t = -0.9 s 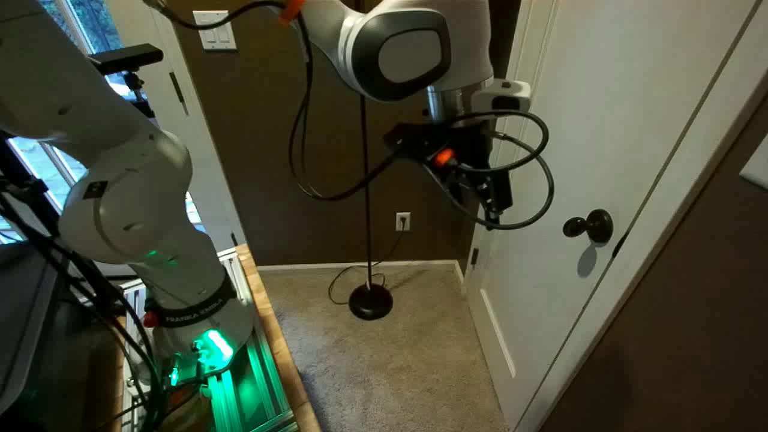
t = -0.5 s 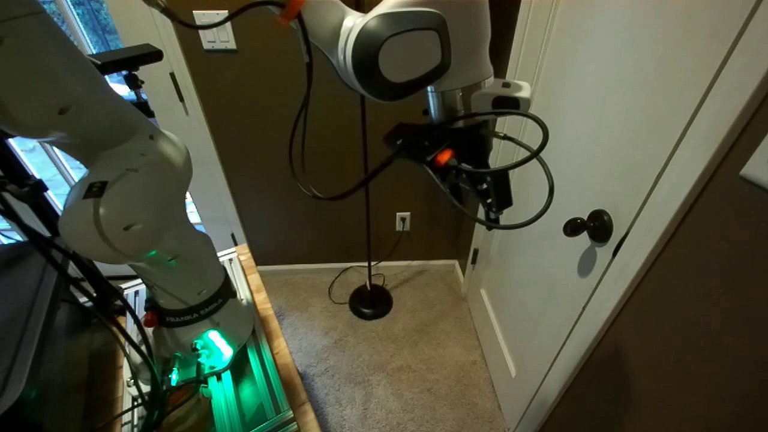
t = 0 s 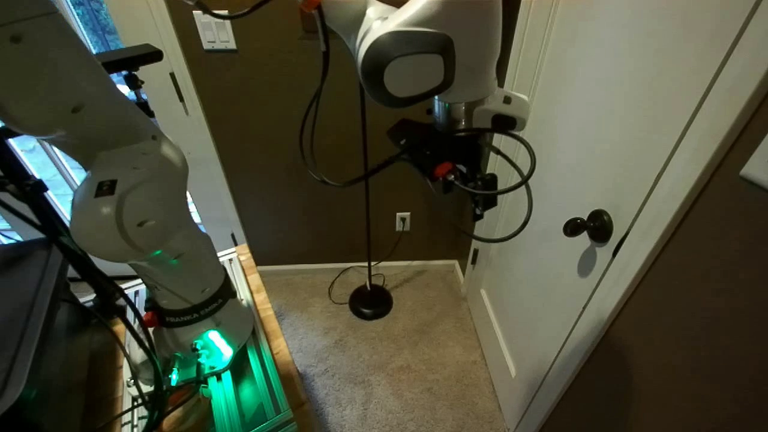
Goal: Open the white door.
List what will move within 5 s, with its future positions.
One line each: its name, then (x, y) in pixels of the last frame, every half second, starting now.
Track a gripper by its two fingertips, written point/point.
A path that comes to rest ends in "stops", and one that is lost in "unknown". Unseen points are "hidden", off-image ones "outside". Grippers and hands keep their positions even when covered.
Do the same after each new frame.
gripper: (477, 220)/(450, 195) (501, 220)/(479, 188) (543, 235)/(520, 199) (557, 238)/(533, 203) (571, 245)/(549, 210) (574, 239)/(560, 216) (573, 241)/(563, 221) (573, 240)/(565, 225) (578, 238)/(565, 228) (582, 234)/(566, 230) (582, 229)/(566, 232)

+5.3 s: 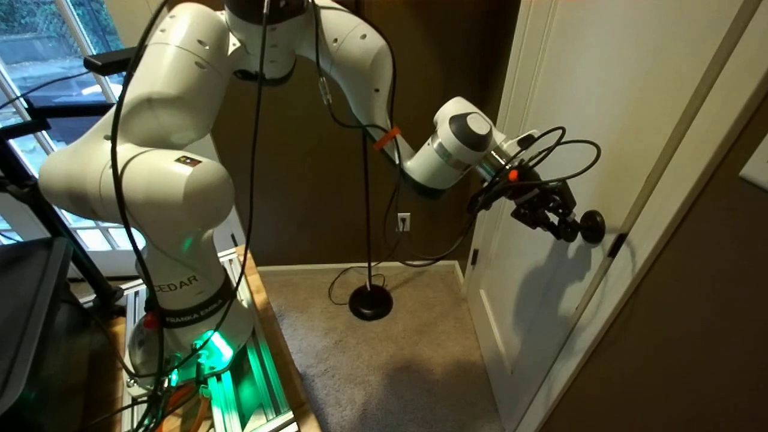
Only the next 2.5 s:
white door: (577, 169) (565, 171) (536, 175) (507, 181) (504, 184) (502, 187)
gripper: (577, 228)/(561, 234) (558, 226)/(544, 234) (503, 221)/(489, 227) (469, 224)/(438, 230) (416, 207)/(379, 201) (369, 167)/(327, 149)

